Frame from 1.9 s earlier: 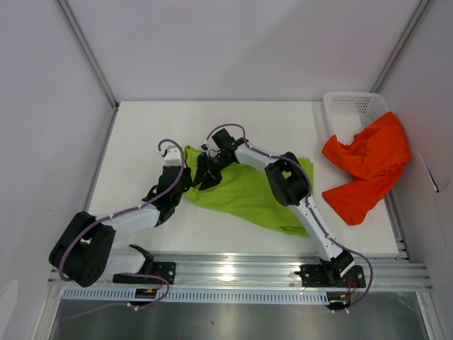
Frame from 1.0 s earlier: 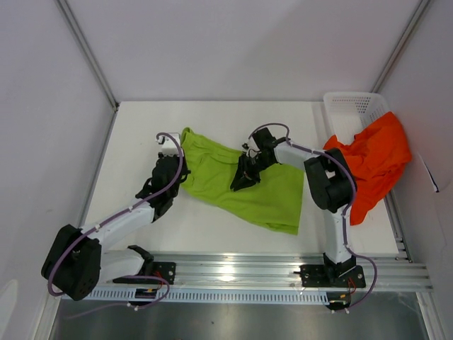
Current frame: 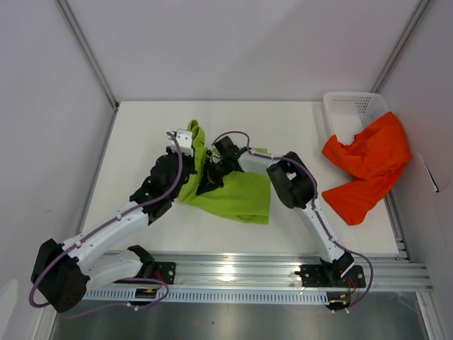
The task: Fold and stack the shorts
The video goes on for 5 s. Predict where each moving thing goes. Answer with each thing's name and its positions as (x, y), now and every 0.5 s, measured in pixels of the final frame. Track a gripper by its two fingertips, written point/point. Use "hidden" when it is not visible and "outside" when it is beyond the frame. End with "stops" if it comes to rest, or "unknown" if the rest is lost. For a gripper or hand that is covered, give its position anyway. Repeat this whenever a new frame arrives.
lime green shorts: (228, 181) (229, 180) (231, 179) (233, 179) (235, 179) (236, 179) (237, 179) (235, 179) stops
robot's left gripper: (193, 148)/(194, 148) (204, 148)/(205, 148) (200, 143)/(201, 143) (205, 144)/(206, 144) (213, 146)/(214, 146) (217, 146)/(218, 147) (217, 146)/(218, 146) (218, 146)/(219, 147) (239, 162)/(240, 163) (246, 167)/(247, 168) (235, 168)/(257, 176)
robot's right gripper: (197, 194)/(197, 194) (195, 188)/(196, 189) (212, 164)/(219, 169) (261, 173)/(271, 177) (270, 177)/(279, 180) (270, 176)/(279, 179) (273, 174)/(284, 178) (268, 175)/(272, 177) (269, 176)/(270, 176) stops

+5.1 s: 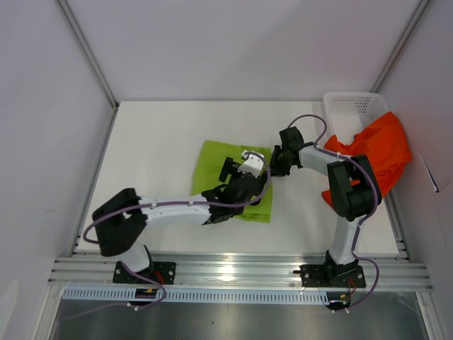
robot's left gripper: (233, 166)/(256, 175) (228, 159)/(250, 165) (229, 148)/(251, 150) (232, 145)/(251, 146) (231, 146)/(247, 151) (238, 135)/(251, 146) (241, 148)/(251, 158) (242, 159)/(242, 159) (246, 156)/(246, 156) (242, 155)/(242, 155) (242, 153)/(242, 153)
robot's right gripper: (267, 173)/(271, 175) (273, 172)/(284, 177) (260, 165)/(268, 170) (256, 169)/(259, 172) (256, 169)/(257, 171) (255, 168)/(257, 170) (255, 168)/(256, 170) (256, 169)/(256, 170) (254, 167)/(254, 167) (242, 158)/(242, 158) (241, 155)/(248, 162)

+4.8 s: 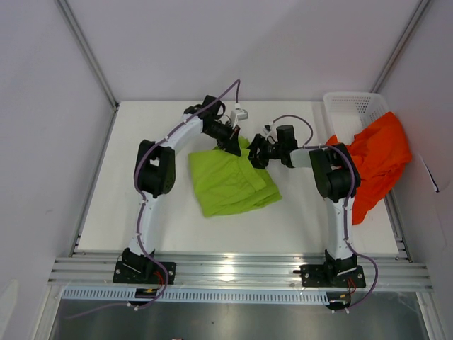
lime green shorts: (233, 179) (236, 177) (236, 177) (236, 176) (236, 176) (236, 176) (235, 176) (235, 175) (238, 175) (242, 176) (250, 175)
robot's left gripper: (241, 155)/(241, 155) (242, 152)/(242, 152) (244, 152)/(244, 152) (237, 147)/(248, 154) (226, 141)/(240, 146) (203, 129)/(221, 129) (196, 126)/(216, 125) (195, 126)/(214, 125) (193, 142)/(213, 141) (204, 148)/(221, 146) (217, 162)/(233, 161)
robot's right gripper: (238, 158)/(244, 164) (250, 147)/(259, 154) (255, 152)/(263, 157) (253, 175)/(264, 179) (245, 185)/(261, 200) (236, 192)/(246, 213) (233, 192)/(239, 214) (242, 198)/(243, 199) (253, 198)/(253, 198) (270, 194)/(270, 194) (278, 191)/(278, 191)

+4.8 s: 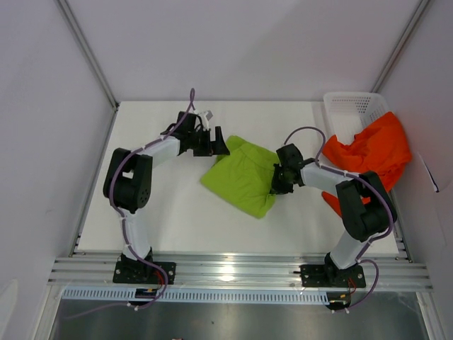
lime green shorts: (243, 176) (262, 174) (264, 172) (265, 172) (263, 173) (241, 174) (203, 174) (175, 175) (155, 177) (154, 207) (150, 216)
robot's left gripper: (213, 155)/(229, 153) (223, 167)/(240, 166) (229, 163)/(246, 161) (243, 160)/(250, 159) (249, 163)/(249, 163) (224, 168)/(224, 168) (159, 168)/(160, 167) (125, 176)/(144, 162) (125, 159)/(143, 142) (130, 161)/(147, 144) (135, 161)/(153, 145)
robot's right gripper: (272, 193)/(272, 193) (293, 186)/(293, 186) (297, 185)/(297, 185) (297, 185)/(297, 185) (297, 185)/(297, 185) (275, 177)/(275, 177) (209, 176)/(209, 176) (181, 180)/(190, 181) (183, 185)/(183, 185) (183, 210)/(183, 210) (181, 220)/(181, 220)

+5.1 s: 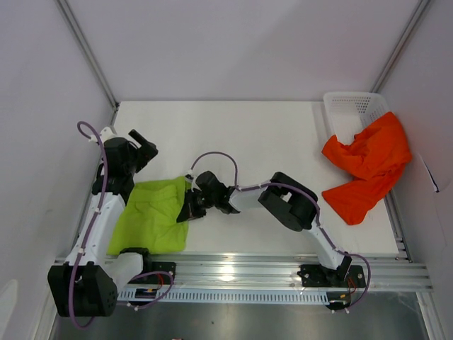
lime green shorts: (149, 217) (143, 211) (138, 206) stops
orange shorts: (369, 166) (369, 166) (369, 166) (369, 166) (369, 166) (369, 166) (369, 166) (369, 166) (369, 165) (369, 164) (379, 135)
robot's left gripper: (135, 161)/(153, 145) (135, 159)/(152, 143) (137, 159)/(155, 143) (158, 165)/(177, 154) (169, 179)/(189, 172) (172, 182)/(193, 177) (171, 181)/(192, 176) (171, 181)/(192, 176) stops
robot's right gripper: (178, 221)/(178, 221) (167, 210)/(167, 210) (175, 193)/(192, 194) (269, 149)/(291, 157) (353, 162)/(365, 184) (375, 169)/(381, 192) (379, 175)/(379, 175) (385, 159)/(387, 172) (379, 161)/(383, 176) (383, 166)/(383, 166) (412, 86)/(412, 86)

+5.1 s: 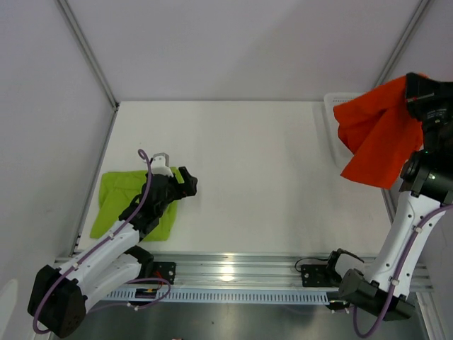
orange shorts: (381, 129) (277, 162) (227, 185) (227, 178) (227, 178) (224, 178) (222, 177) (221, 174) (217, 171) (208, 170) (209, 170)
robot's left gripper: (173, 182)/(195, 179) (169, 180)/(191, 177) (162, 181)/(185, 176) (174, 180)/(197, 179) (203, 184)/(225, 191) (217, 186)/(237, 198) (236, 200)/(256, 218) (228, 207)/(247, 218) (215, 196)/(215, 196) (173, 164)/(173, 164) (178, 143)/(178, 143)
robot's right gripper: (411, 73)/(411, 73) (308, 97)/(308, 97) (222, 127)/(240, 133) (268, 174)/(285, 178) (260, 183)/(273, 187) (262, 179)/(262, 179) (256, 173)/(256, 173) (252, 172)/(252, 172) (251, 168)/(256, 170) (234, 182)/(245, 182) (206, 214)/(217, 205)

